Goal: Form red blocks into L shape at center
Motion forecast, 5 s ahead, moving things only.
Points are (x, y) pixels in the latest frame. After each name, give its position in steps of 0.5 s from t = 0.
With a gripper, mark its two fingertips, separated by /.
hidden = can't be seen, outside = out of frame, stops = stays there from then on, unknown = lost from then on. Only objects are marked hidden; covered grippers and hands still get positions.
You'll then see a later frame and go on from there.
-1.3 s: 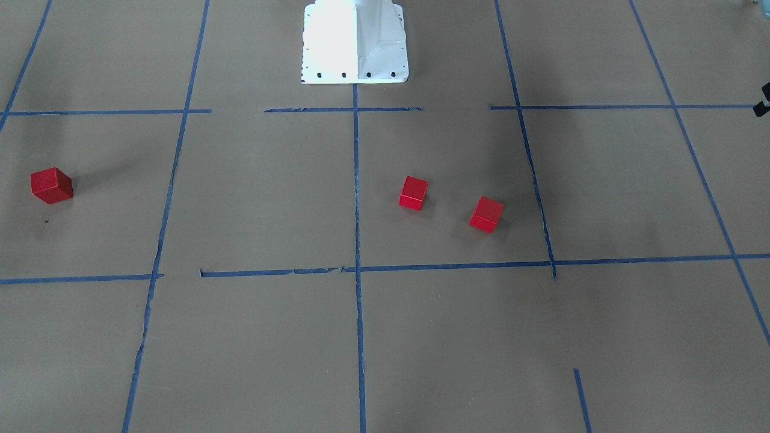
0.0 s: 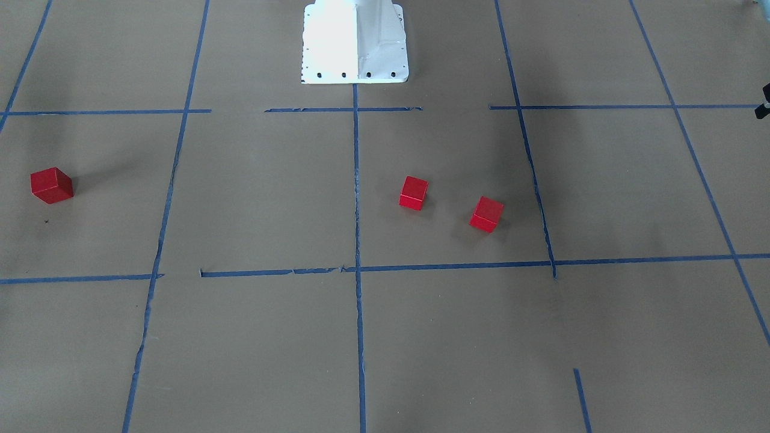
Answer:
red cube: (52, 185) (52, 185) (52, 185) (52, 185) (52, 185) (109, 183) (202, 180) (296, 177) (341, 176) (351, 176) (362, 176)
robot's right gripper: outside (8, 158)/outside (45, 168)/outside (64, 182)/(19, 195) (68, 187)/(27, 198) (72, 187)/(46, 195) (160, 177)/(134, 184) (303, 173)/(278, 178) (364, 182)/(340, 182) (374, 182)/(350, 182) (375, 183)/(352, 183)

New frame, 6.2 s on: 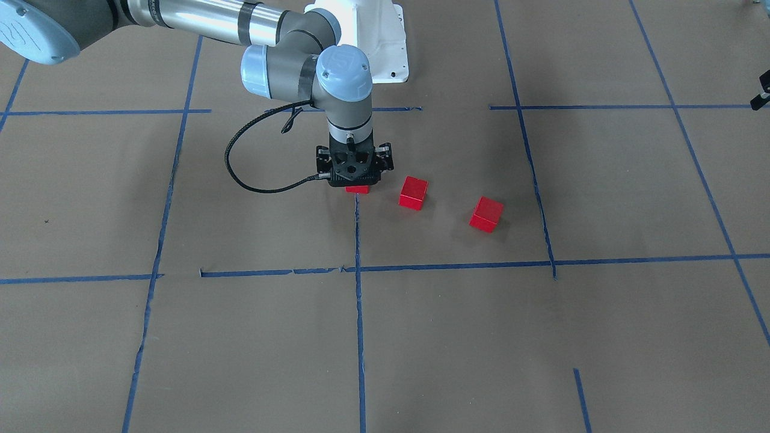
red cube: (413, 192) (413, 192) (413, 192) (413, 192) (413, 192) (413, 192) (413, 192) (404, 196) (389, 202) (375, 209) (369, 205)
robot's left gripper: outside/(755, 104) outside/(755, 105) (751, 135)/(705, 121) (593, 165)/(550, 145) (473, 184)/(432, 166) (434, 195)/(394, 182) (436, 207)/(397, 196) (425, 209)/(401, 203) (403, 217)/(379, 211) (380, 223)/(356, 219) (374, 217)/(349, 213)
robot's right gripper: (379, 181)/(338, 183) (376, 177)/(332, 180) (305, 176)/(259, 180) (221, 175)/(174, 184) (185, 175)/(137, 184) stops

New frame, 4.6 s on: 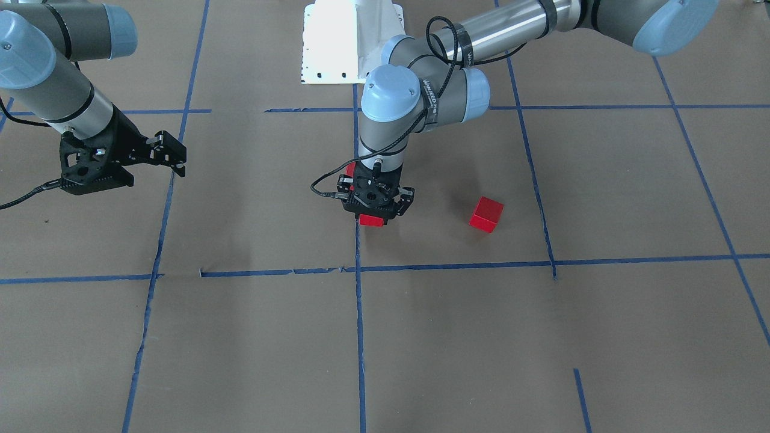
red cube: (373, 209) (368, 205) (363, 201) (359, 196) stops
robot's left gripper: (379, 223)/(354, 218) (373, 217)/(349, 213) (370, 213)/(346, 209) (366, 210)/(342, 206) (365, 209)/(341, 205) (366, 209)/(341, 205) (372, 206)/(330, 199) (386, 211)/(341, 203) (455, 229)/(409, 216) (517, 231)/(474, 216) (511, 221)/(470, 209)
robot's right gripper: (183, 174)/(135, 183) (186, 173)/(138, 182) (187, 173)/(140, 182) (187, 173)/(140, 182) (187, 173)/(140, 182) (188, 171)/(140, 181) (188, 170)/(141, 180) (190, 162)/(143, 173) stops

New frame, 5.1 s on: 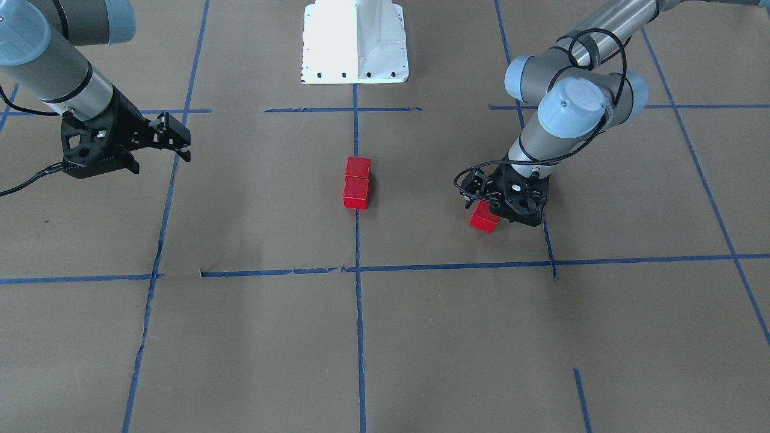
red cube: (486, 214) (486, 214) (486, 214) (472, 208) (457, 201) (440, 195) (418, 193) (396, 191) (391, 192) (387, 192) (384, 193)
robot's left gripper: (510, 221)/(470, 209) (507, 220)/(467, 208) (505, 224)/(469, 214) (502, 230)/(477, 224) (481, 211)/(456, 218) (435, 186)/(422, 204) (420, 185)/(419, 207) (405, 186)/(406, 207) (395, 185)/(396, 206) stops

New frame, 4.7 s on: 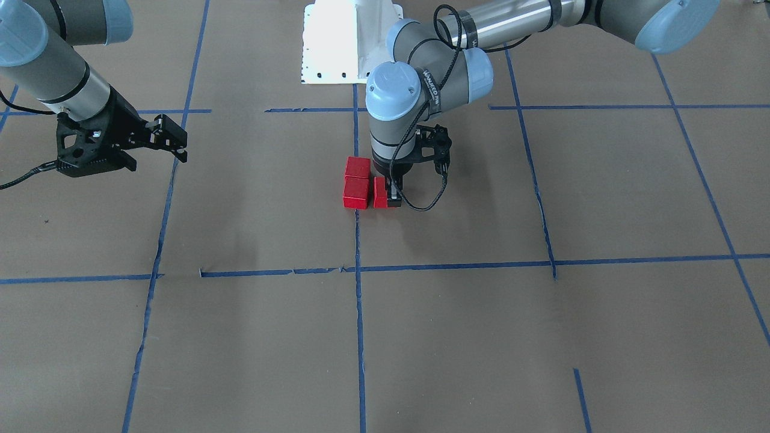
robot's left gripper: (391, 186)/(392, 207) (390, 187)/(390, 208) (389, 188)/(390, 209) (389, 188)/(389, 210) (387, 187)/(387, 208) (387, 177)/(386, 213) (395, 168)/(388, 204) (461, 158)/(442, 190) (587, 163)/(555, 186) (736, 150)/(691, 159) outside
robot's right gripper: (184, 160)/(138, 168) (184, 160)/(138, 168) (185, 160)/(138, 168) (185, 160)/(138, 168) (185, 159)/(138, 168) (186, 158)/(139, 167) (181, 157)/(134, 166) (105, 173)/(57, 173) (10, 179)/outside outside outside

